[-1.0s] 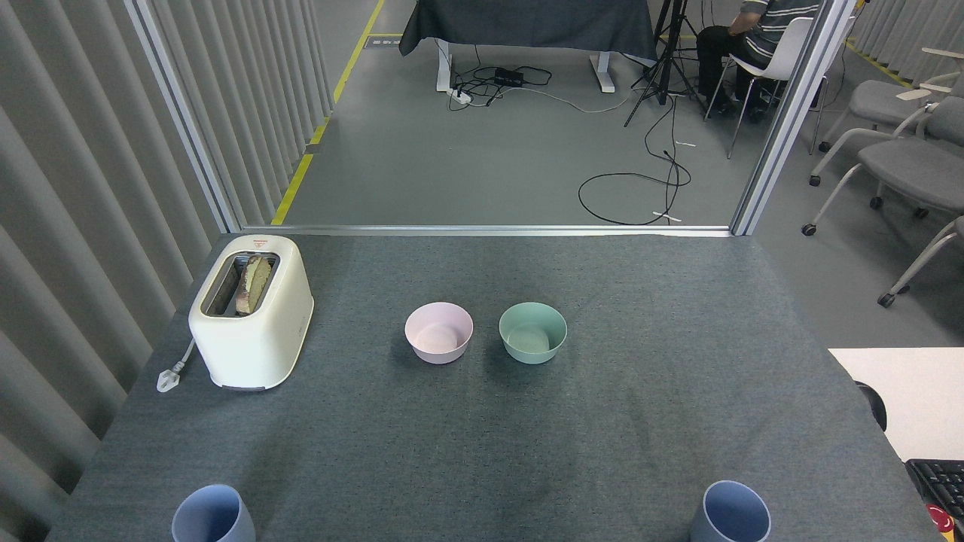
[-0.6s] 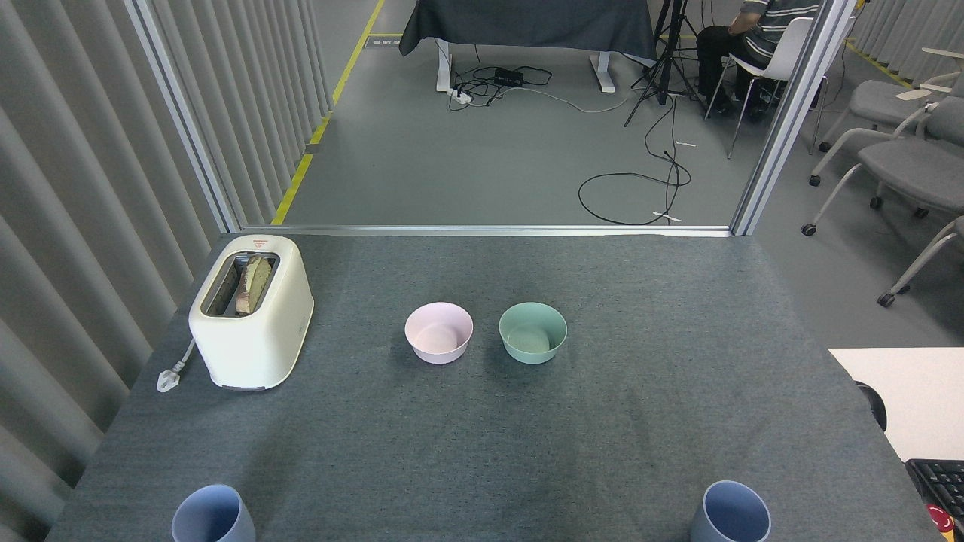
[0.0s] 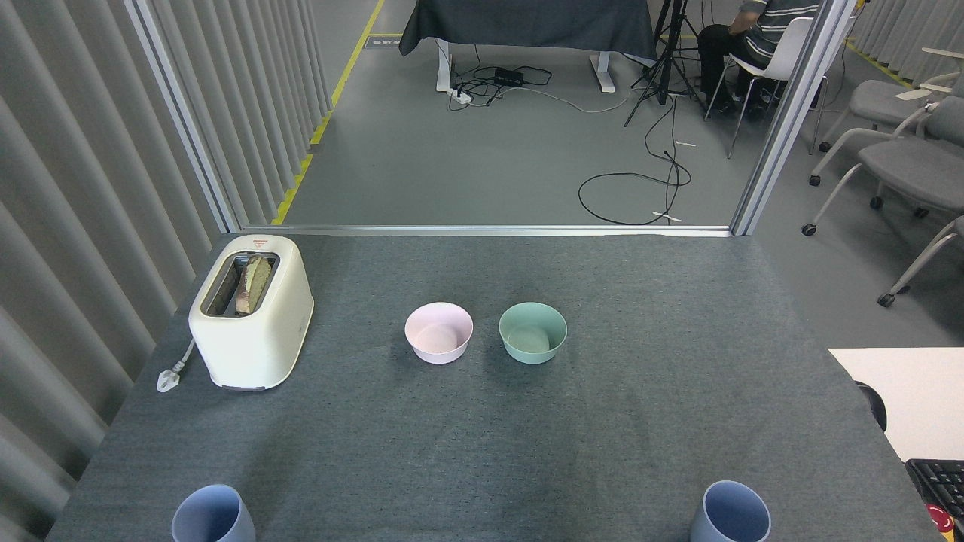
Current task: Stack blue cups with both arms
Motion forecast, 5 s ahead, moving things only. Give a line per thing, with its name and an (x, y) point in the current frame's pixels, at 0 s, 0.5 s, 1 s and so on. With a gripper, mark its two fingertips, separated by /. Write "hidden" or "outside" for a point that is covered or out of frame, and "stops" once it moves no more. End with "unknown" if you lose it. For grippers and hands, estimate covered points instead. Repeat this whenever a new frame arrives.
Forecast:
blue cup: (215, 522) (215, 522) (215, 522) (212, 522) (296, 506) (411, 483) (434, 475) stops
robot's left gripper: outside outside outside/(247, 534) (190, 514)/(241, 507) (255, 492)/(293, 492) (418, 454)/(451, 466) (426, 453)/(458, 466) (405, 460)/(462, 480) (388, 505)/(449, 522) outside outside

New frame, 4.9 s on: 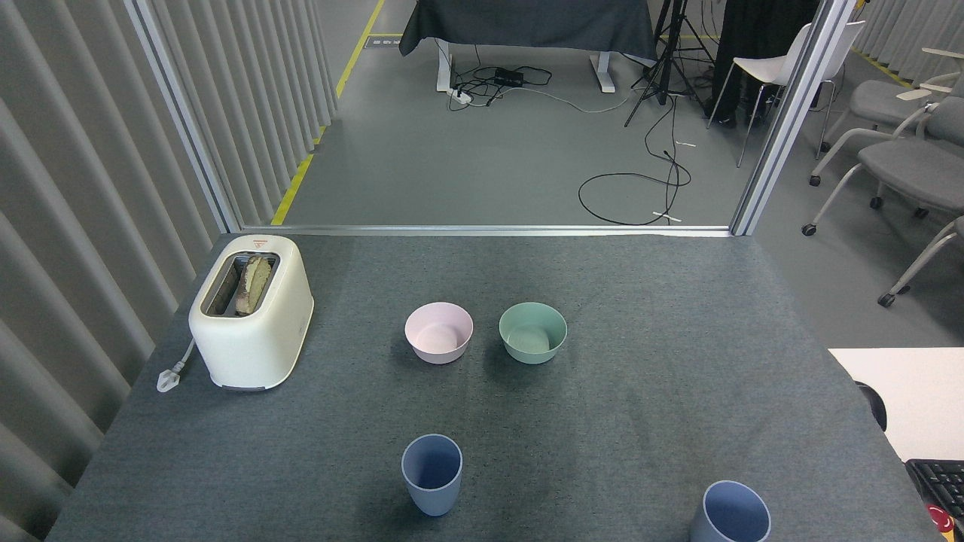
blue cup: (731, 519) (731, 519) (731, 519) (728, 519) (714, 493) (557, 407) (441, 409) (429, 431) (430, 443) (429, 454) (429, 456)
robot's right gripper: outside outside outside (749, 522)/(686, 527) (722, 499)/(678, 504) (579, 361)/(538, 378) (447, 396)/(404, 425) (444, 420)/(402, 449) (453, 426)/(404, 459) (454, 417)/(396, 456) (543, 361)/(478, 384)

